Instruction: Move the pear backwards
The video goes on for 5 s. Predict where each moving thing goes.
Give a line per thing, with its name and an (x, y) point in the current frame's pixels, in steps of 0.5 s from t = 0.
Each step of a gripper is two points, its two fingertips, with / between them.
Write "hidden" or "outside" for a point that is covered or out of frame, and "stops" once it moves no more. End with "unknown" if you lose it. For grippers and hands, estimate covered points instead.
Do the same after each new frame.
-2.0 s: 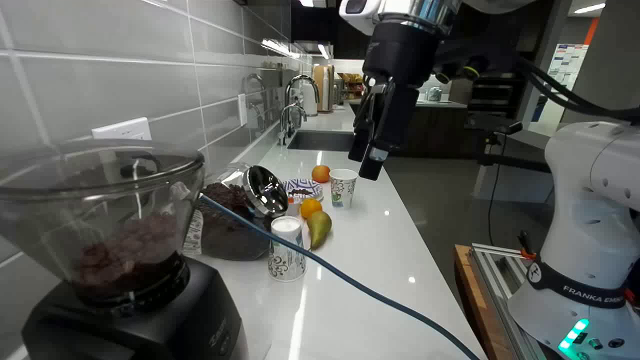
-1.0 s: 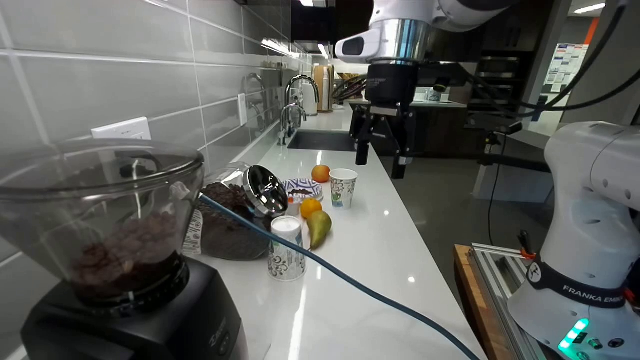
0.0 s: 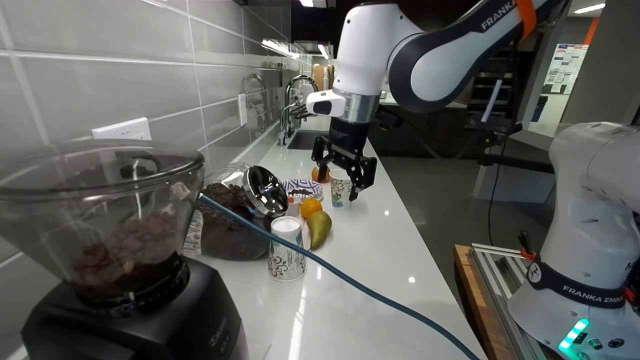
gripper: (322, 180)/(351, 198) (310, 194)/(340, 213) (304, 207)/(331, 228) (308, 220)/(326, 236) (310, 227)/(324, 239) (308, 232)/(322, 243) (309, 237)/(323, 247) (306, 239)/(318, 248) (300, 243)/(315, 254) stops

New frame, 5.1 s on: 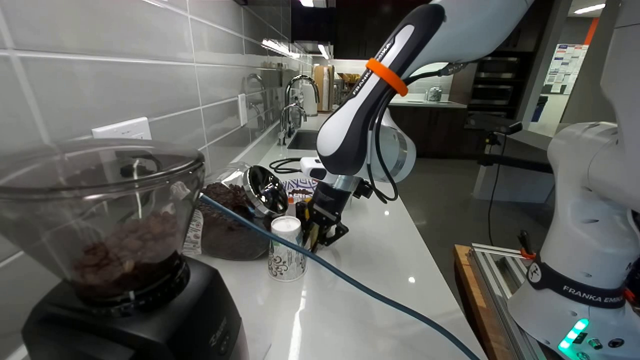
green pear: (319, 228) (319, 228) (319, 228) (319, 228) (319, 228) (320, 224) (333, 222) (339, 206) (337, 190) (327, 174) (303, 158)
gripper: (302, 245)/(313, 253) (303, 247)/(311, 252) (301, 247)/(312, 254) (302, 247)/(311, 254) (305, 250)/(306, 251) (309, 241)/(310, 242) (323, 216)/(324, 217) (332, 185)/(333, 186) (332, 176)/(333, 177) (321, 147)/(321, 148) (299, 126)/(299, 127)

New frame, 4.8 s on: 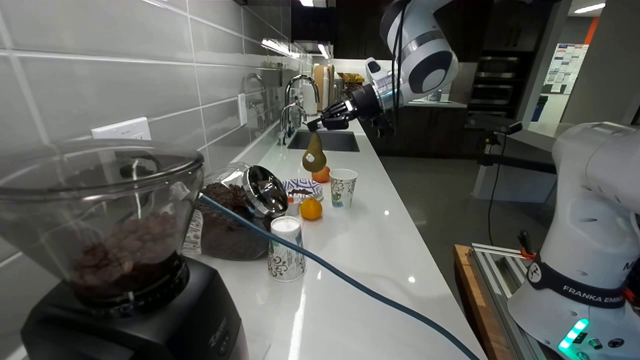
green pear: (314, 155) (287, 163) (279, 170) (273, 176) (265, 179) (261, 181) hidden hidden hidden hidden hidden
gripper: (309, 129)/(309, 130) (282, 137)/(282, 137) (274, 147)/(273, 147) (264, 154)/(264, 155) (259, 157)/(259, 157) (250, 162)/(250, 162) (246, 174)/(246, 174) (245, 178)/(244, 178) (244, 164)/(242, 169) (264, 155)/(260, 161) (296, 153)/(295, 163)

